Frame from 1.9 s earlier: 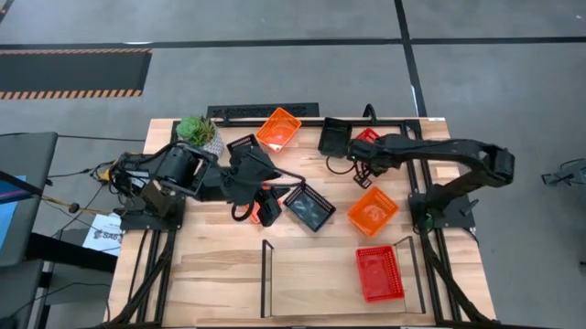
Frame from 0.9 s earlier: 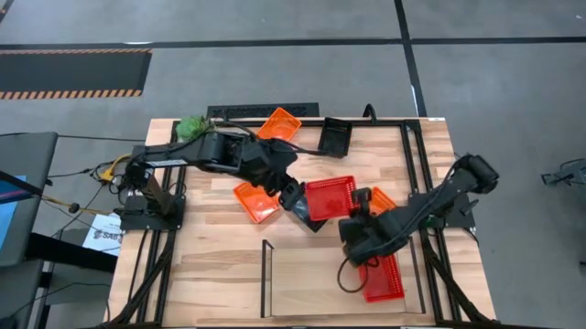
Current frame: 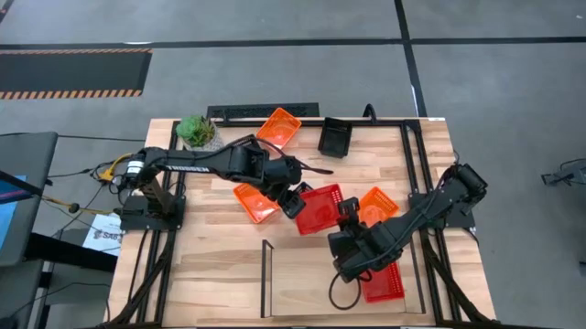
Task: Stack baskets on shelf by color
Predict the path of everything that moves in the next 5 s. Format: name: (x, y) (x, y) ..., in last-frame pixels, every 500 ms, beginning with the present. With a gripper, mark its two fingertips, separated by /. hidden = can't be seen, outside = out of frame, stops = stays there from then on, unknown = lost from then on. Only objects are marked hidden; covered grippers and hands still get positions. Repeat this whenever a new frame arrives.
red plastic basket: (319, 209) (323, 199) (335, 201) (346, 226) (351, 218) (353, 223) (359, 250) (368, 265) (373, 267) (376, 269) (377, 275)
robot's left gripper: (291, 196)/(298, 203) (295, 195)/(295, 195) (308, 204)/(308, 204) (319, 230)/(319, 230) (328, 228)/(328, 228) (345, 249)/(345, 249) (336, 272)/(336, 272) (351, 279)/(351, 279) (358, 286)/(358, 286) stops
robot's right gripper: (338, 220)/(338, 219) (338, 222)/(338, 216) (374, 229)/(379, 216) (392, 235)/(396, 225) (400, 242)/(402, 232) (395, 235)/(398, 227) stops

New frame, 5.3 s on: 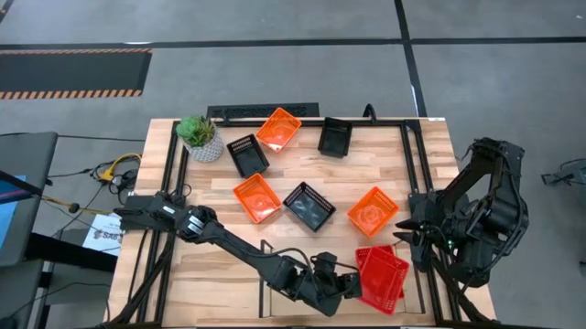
robot's left gripper: (356, 285)/(361, 285) (361, 282)/(369, 283) (360, 286)/(369, 288) (353, 279)/(364, 282) (343, 268)/(354, 274) (339, 262)/(350, 268) stops
robot's right gripper: (393, 233)/(396, 224) (402, 262)/(404, 252) (401, 268)/(403, 259) (398, 265)/(401, 256) (402, 252)/(404, 245) (380, 246)/(381, 238) (392, 243)/(393, 235) (396, 248)/(396, 240) (376, 247)/(376, 238) (393, 258)/(394, 250) (400, 264)/(401, 256)

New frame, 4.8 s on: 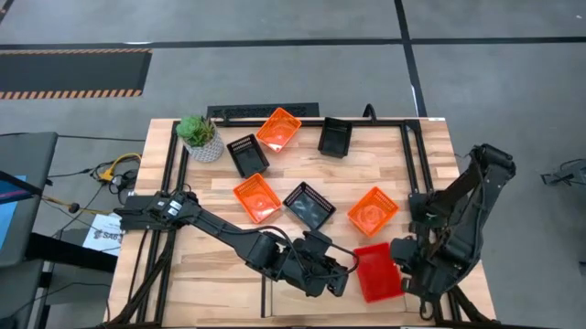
black plastic basket: (309, 207) (309, 207) (309, 207) (309, 207) (309, 207) (309, 207) (309, 207) (309, 207) (309, 207) (312, 216) (319, 239)
robot's left gripper: (336, 261)/(346, 269) (332, 262)/(342, 270) (317, 263)/(328, 270) (313, 269)/(323, 277) (316, 262)/(327, 270) (304, 211)/(314, 219) (296, 170)/(305, 178) (287, 173)/(297, 183) (291, 182)/(300, 193) (295, 194)/(298, 199) (304, 195)/(304, 195)
robot's right gripper: (399, 264)/(401, 256) (390, 273)/(391, 265) (347, 270)/(347, 262) (349, 262)/(349, 254) (352, 261)/(352, 253) (381, 244)/(381, 236) (381, 233)/(382, 226) (377, 226)/(380, 219) stops

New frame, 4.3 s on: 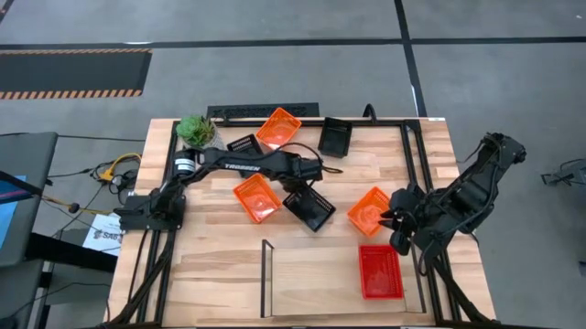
black plastic basket: (309, 207) (316, 230) (323, 254) (329, 274) (332, 280) (333, 273) (333, 274) (335, 277) stops
robot's left gripper: (294, 186)/(301, 194) (298, 197)/(298, 198) (318, 204)/(318, 204) (328, 253)/(328, 253) (326, 254)/(326, 254) (326, 251)/(326, 251) (328, 254)/(328, 254) (328, 254)/(329, 256) (334, 253)/(335, 258) (339, 246)/(341, 254) (336, 172)/(340, 181)
robot's right gripper: (379, 224)/(381, 217) (379, 224)/(381, 218) (385, 232)/(387, 224) (391, 238)/(392, 230) (396, 243)/(397, 235) (397, 243)/(397, 235) (396, 243)/(397, 235) (396, 243)/(397, 235) (396, 243)/(397, 235) (396, 242)/(397, 234) (393, 238)/(394, 231)

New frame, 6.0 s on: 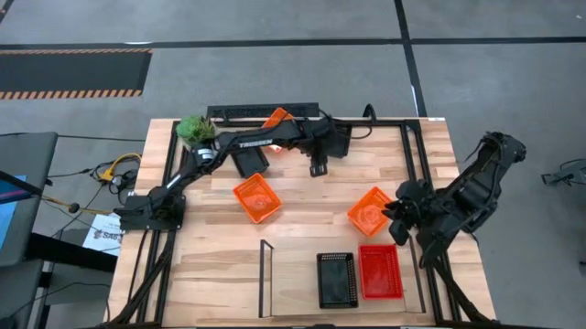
black plastic basket: (335, 137) (335, 137) (343, 133) (347, 138) (347, 140) (344, 140) (333, 159) (324, 177) stops
robot's left gripper: (324, 151)/(325, 160) (326, 147)/(326, 156) (325, 154)/(325, 162) (329, 158)/(330, 166) (313, 144)/(316, 154) (289, 153)/(293, 164) (288, 157)/(292, 168) (286, 149)/(292, 158) (297, 153)/(305, 158) (297, 161)/(305, 164) (298, 170)/(306, 172)
robot's right gripper: (381, 211)/(385, 205) (381, 210)/(385, 204) (381, 211)/(385, 205) (377, 191)/(383, 186) (353, 142)/(359, 139) (343, 152)/(349, 149) (307, 178)/(312, 174) (350, 169)/(355, 164) (384, 173)/(389, 170) (379, 182)/(385, 177) (380, 182)/(385, 178)

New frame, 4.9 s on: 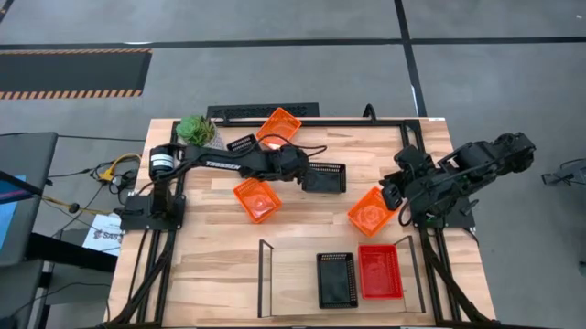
black plastic basket: (324, 177) (322, 179) (333, 187) (340, 223) (346, 261) (337, 271) (335, 274) (338, 276) stops
robot's left gripper: (298, 169)/(306, 171) (302, 180)/(307, 182) (314, 180)/(314, 180) (344, 203)/(344, 203) (343, 236)/(343, 236) (334, 248)/(334, 248) (331, 248)/(331, 248) (333, 250)/(333, 250) (334, 252)/(334, 252) (334, 254)/(334, 254) (333, 256)/(333, 256)
robot's right gripper: (380, 182)/(385, 178) (381, 186)/(386, 182) (383, 186)/(388, 181) (401, 168)/(405, 164) (408, 159)/(411, 155) stops

